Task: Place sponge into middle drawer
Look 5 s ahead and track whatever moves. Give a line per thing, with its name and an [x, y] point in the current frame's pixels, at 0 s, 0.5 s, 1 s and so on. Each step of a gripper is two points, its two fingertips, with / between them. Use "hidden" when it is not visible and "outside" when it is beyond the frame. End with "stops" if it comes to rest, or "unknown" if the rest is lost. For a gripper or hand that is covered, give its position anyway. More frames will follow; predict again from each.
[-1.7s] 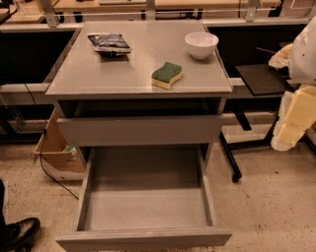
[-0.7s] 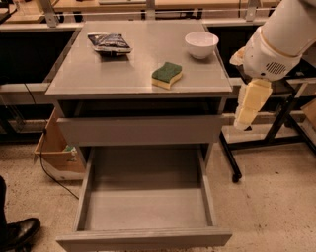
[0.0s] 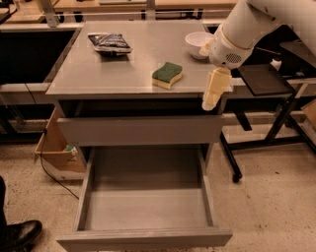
green and yellow sponge: [167, 75] [167, 75] [167, 75] [167, 75] [165, 76] [163, 76] [167, 79] [176, 88] [189, 105] [196, 118] [194, 124]
robot gripper: [207, 107]/[200, 53] [192, 102]/[190, 53] [181, 100]/[183, 55] [171, 98]/[179, 58] [167, 95]/[175, 63] [166, 91]/[172, 67] [173, 93]/[175, 69] [185, 103]/[184, 76] [199, 121]/[196, 92] [207, 135]/[202, 104] [204, 140]/[199, 110]

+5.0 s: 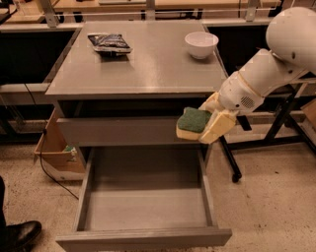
green and yellow sponge: [194, 124] [186, 143] [178, 162] [171, 175] [167, 178] [164, 181] [162, 182] [163, 183] [164, 184] [165, 187] [166, 189]
robot gripper: [204, 140]/[199, 110] [196, 159]/[190, 129] [188, 178]/[182, 147] [182, 191]/[175, 161] [177, 193]/[171, 164] [172, 196]/[168, 168] [169, 197]/[167, 170] [168, 197]/[168, 171] [168, 197]/[170, 173] [169, 199]/[172, 176] [170, 201]/[173, 179]

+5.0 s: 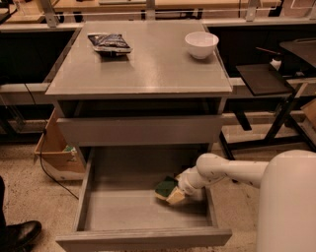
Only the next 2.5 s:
robot gripper: [170, 201]/[173, 179] [169, 202]/[173, 179] [167, 203]/[173, 178] [167, 206]/[175, 172] [172, 208]/[179, 168] [186, 210]/[189, 167]

